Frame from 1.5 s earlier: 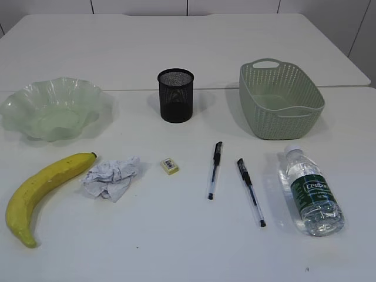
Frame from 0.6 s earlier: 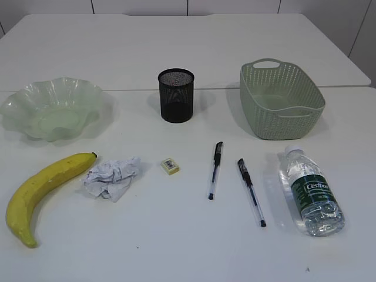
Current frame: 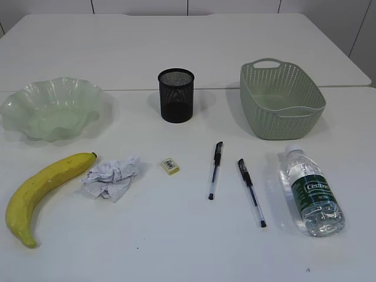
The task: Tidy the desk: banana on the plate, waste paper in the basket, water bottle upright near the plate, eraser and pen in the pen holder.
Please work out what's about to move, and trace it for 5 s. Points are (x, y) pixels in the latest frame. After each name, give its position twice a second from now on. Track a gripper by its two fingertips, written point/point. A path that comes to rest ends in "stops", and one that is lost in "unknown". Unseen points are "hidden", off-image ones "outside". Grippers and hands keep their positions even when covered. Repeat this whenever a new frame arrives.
yellow banana: (39, 186) (39, 186) (39, 186) (39, 186) (39, 186) (39, 186) (39, 186) (39, 186) (39, 186) (38, 185) (35, 176)
robot's left gripper: outside outside outside outside outside/(7, 135) (25, 151)/(51, 159) (31, 163)/(59, 175) (38, 161)/(65, 172) (41, 170)/(67, 181) (44, 174)/(65, 183) (46, 176)/(61, 182)
robot's right gripper: outside outside outside outside (375, 136)/outside (375, 144)/outside stops

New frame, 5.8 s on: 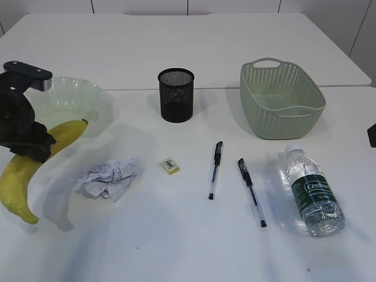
yellow banana: (31, 161) (38, 101) (33, 68) (39, 84) (45, 100) (51, 116) stops
robot's left gripper: (36, 148)/(49, 153) (42, 87)/(55, 92) (34, 52)/(48, 53) (45, 65)/(58, 64) (54, 80)/(67, 78) (51, 82)/(71, 79) (38, 62)/(60, 60) outside/(17, 52) outside outside (42, 103)/(69, 111)
robot's right gripper: (375, 146)/outside (375, 146)/outside (373, 145)/outside (370, 145)/outside (368, 144)/outside (368, 144)/outside (368, 144)/outside (368, 145)/outside (368, 146)/outside (367, 148)/outside (365, 148)/outside

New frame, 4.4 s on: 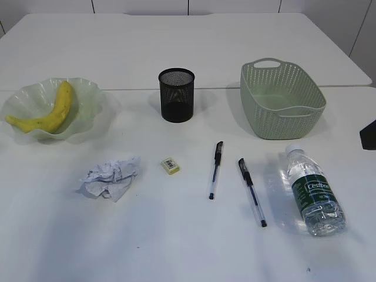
crumpled white paper: (111, 179) (111, 179) (111, 179) (111, 179) (111, 179) (111, 180) (112, 178) (109, 161) (106, 142) (110, 100) (142, 91)
robot's left gripper: outside (41, 103)/(67, 110) (61, 118)/(78, 136) (94, 151)/(105, 170) (105, 164)/(115, 182) (109, 178)/(117, 192) (111, 180)/(114, 186) (108, 187)/(108, 187) (102, 143)/(102, 143) (100, 101)/(100, 101) (130, 92)/(130, 92)
robot's right gripper: (367, 148)/outside (365, 148)/outside (365, 148)/outside (365, 149)/outside (365, 149)/outside (365, 149)/outside (365, 149)/outside (365, 149)/outside (365, 149)/outside (363, 148)/outside (353, 144)/outside

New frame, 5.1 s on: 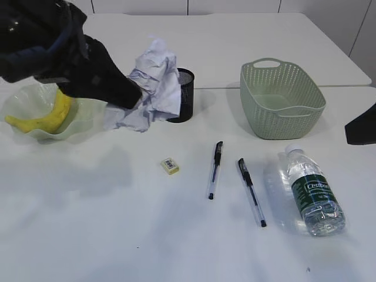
crumpled white paper: (147, 90) (169, 99) (166, 100) (165, 101) (165, 100) (165, 100) (165, 100) (165, 100) (167, 106) stops
robot's left gripper: (137, 95)/(137, 95) (160, 104)/(160, 104) (157, 106)/(157, 106) (157, 106)/(157, 106) (157, 105)/(157, 105) (157, 105)/(157, 105) (157, 105)/(157, 105) (157, 105)/(157, 105) (157, 105)/(157, 105) (149, 94)/(162, 106) (127, 76)/(144, 89)
robot's right gripper: (351, 143)/outside (332, 132)/(364, 138) (321, 92)/(352, 101) (239, 67)/(267, 78) (185, 57)/(213, 74) (174, 49)/(203, 69) (158, 64)/(188, 82) (155, 66)/(178, 80) (164, 73)/(169, 76) stops

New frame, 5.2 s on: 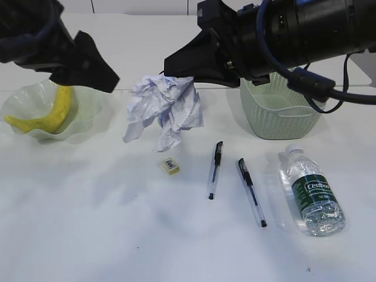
crumpled white paper: (166, 107) (167, 107) (178, 102) (253, 106) (290, 93) (286, 80) (287, 79) (293, 98) (292, 106) stops
robot's left gripper: (96, 69)/(115, 78) (39, 81)/(63, 88) (18, 91)/(44, 98) outside/(5, 91) outside outside outside outside outside outside outside
robot's right gripper: (164, 73)/(169, 75) (165, 72)/(169, 75) (181, 68)/(185, 70) (250, 80)/(254, 81) (288, 68)/(292, 68) (286, 42)/(290, 42) (285, 59)/(290, 59) (285, 66)/(305, 63) (310, 36)/(333, 33) (304, 65)/(327, 63) (316, 112)/(340, 110)

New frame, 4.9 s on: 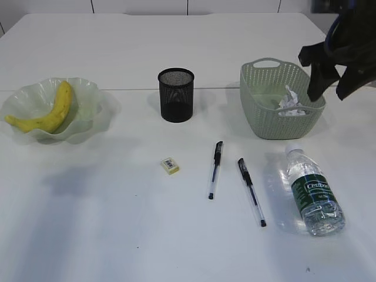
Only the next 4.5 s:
robot's right gripper: (314, 99)/(338, 97) (310, 128)/(339, 125) (297, 152)/(328, 149) (286, 157)/(318, 155) (284, 163)/(316, 162) (284, 168)/(315, 167) (284, 172)/(315, 171) (288, 172)/(312, 171) (289, 172)/(310, 171) (290, 165)/(310, 164)

